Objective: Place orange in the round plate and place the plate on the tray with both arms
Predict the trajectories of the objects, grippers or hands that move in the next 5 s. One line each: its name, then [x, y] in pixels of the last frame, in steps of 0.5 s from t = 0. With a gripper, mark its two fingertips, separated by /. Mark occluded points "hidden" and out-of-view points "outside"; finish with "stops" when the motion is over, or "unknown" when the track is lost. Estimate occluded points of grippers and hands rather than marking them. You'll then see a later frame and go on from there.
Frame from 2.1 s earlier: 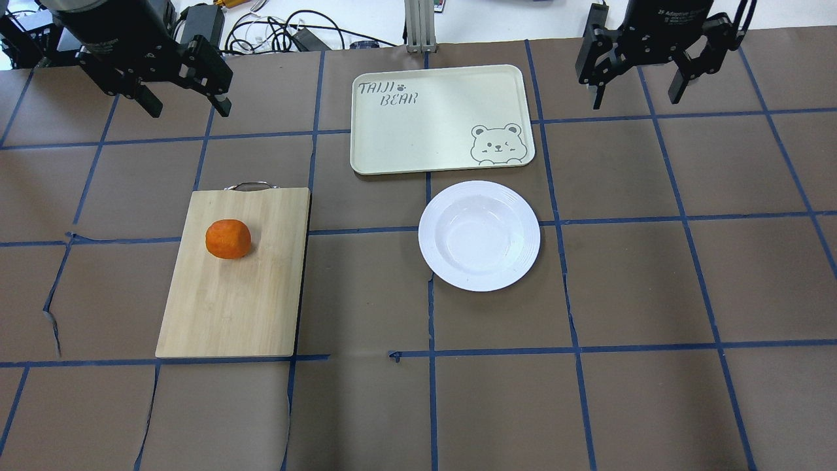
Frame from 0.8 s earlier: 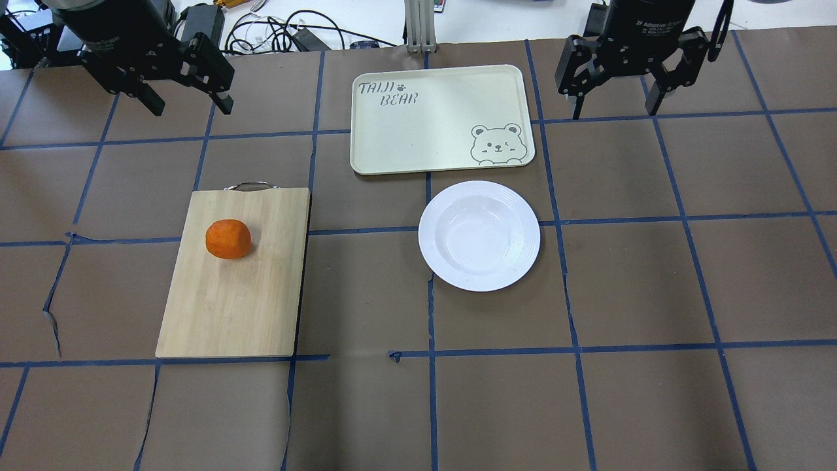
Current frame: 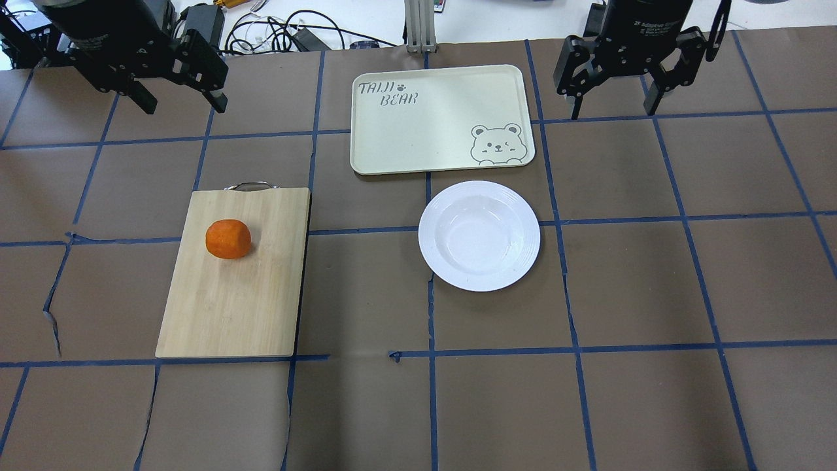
orange: [228, 239] [228, 239] [228, 239] [228, 239] [228, 239] [228, 239] [228, 239] [228, 239] [228, 239] [241, 226] [306, 203]
robot's left gripper: [154, 110]/[219, 109] [153, 112]/[219, 111] [151, 115]/[217, 114] [153, 114]/[219, 113] [165, 132]/[226, 129] [164, 189]/[216, 184] [191, 226]/[239, 221] [198, 233]/[244, 229] [205, 236]/[247, 233] [217, 227]/[251, 224] [282, 199]/[318, 189]
robot's right gripper: [575, 116]/[644, 112] [576, 114]/[646, 110] [576, 113]/[646, 110] [574, 112]/[644, 108] [573, 111]/[643, 108] [574, 112]/[643, 109] [572, 109]/[640, 106] [572, 109]/[640, 106] [571, 108]/[639, 104] [576, 89]/[644, 85] [576, 83]/[643, 80]

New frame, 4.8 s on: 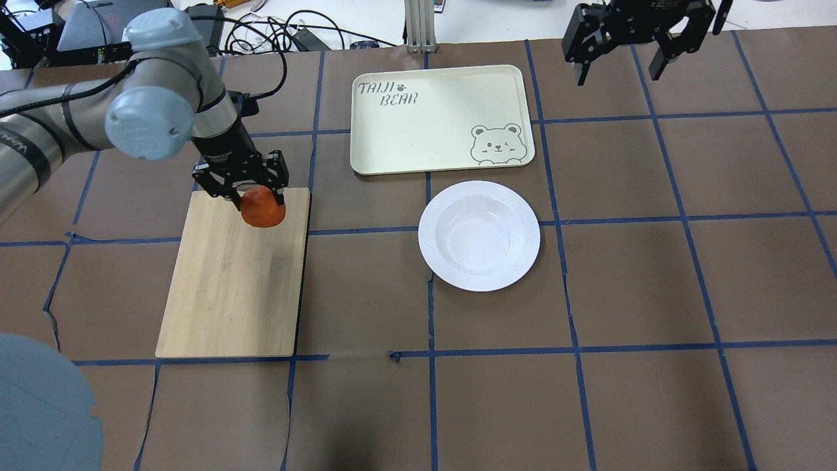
orange: [263, 207] [364, 199] [445, 205] [472, 224] [478, 227] [480, 228] [480, 228] [480, 228] [480, 228] [476, 228] [460, 230]
robot's left gripper: [244, 208]/[280, 202] [342, 202]/[376, 186] [430, 213]/[460, 192] [460, 231]/[490, 210] [429, 220]/[470, 193] [333, 178]/[383, 158] [255, 168]/[322, 150] [237, 129]/[304, 113] [222, 117]/[289, 110] stops
robot's right gripper: [581, 81]/[649, 77] [559, 87]/[624, 87] [553, 89]/[617, 89] [556, 80]/[617, 80] [545, 97]/[602, 101] [517, 142]/[563, 153] [509, 184]/[550, 195] [508, 199]/[543, 213] [510, 215]/[544, 229] [505, 226]/[536, 238] [498, 236]/[508, 239]

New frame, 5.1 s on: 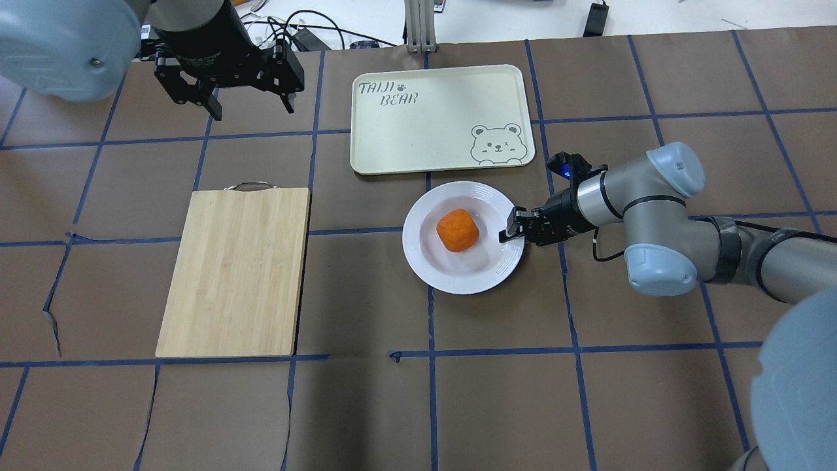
orange: [458, 230] [457, 226] [446, 208] [441, 200] [441, 187] [444, 114] [438, 83] [422, 87] [416, 89] [421, 89] [425, 89]
white round plate: [463, 237] [465, 230] [471, 205] [467, 202] [467, 187] [470, 115] [454, 84] [445, 89] [438, 92] [442, 94] [445, 97]
robot's right gripper: [499, 237]/[506, 240] [501, 229]/[503, 230] [503, 204]/[506, 205] [497, 199]/[499, 200] [499, 183]/[501, 185] [505, 108]/[506, 110] [483, 79]/[485, 81] [475, 85]/[476, 88] [470, 83]/[476, 91] [484, 63]/[510, 91] [560, 71]/[606, 78]

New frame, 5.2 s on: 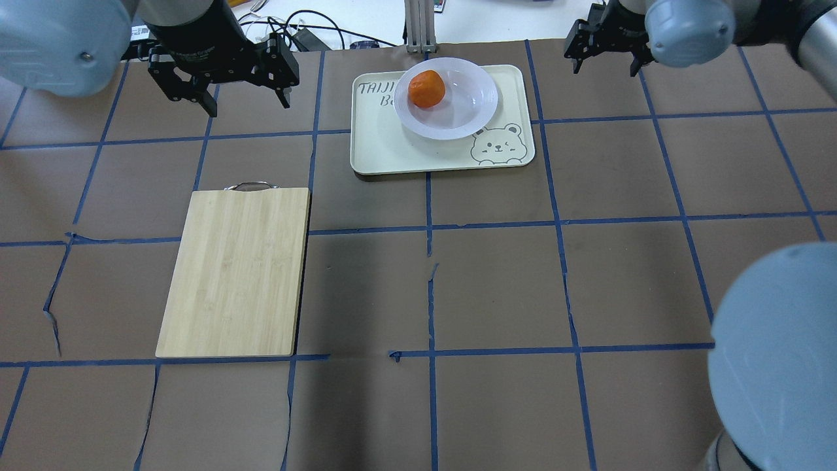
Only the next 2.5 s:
robot's right gripper: [578, 69]/[631, 72] [586, 69]/[654, 66] [596, 79]/[668, 73] [589, 87]/[659, 86] [589, 106]/[659, 105] [586, 111]/[656, 110]

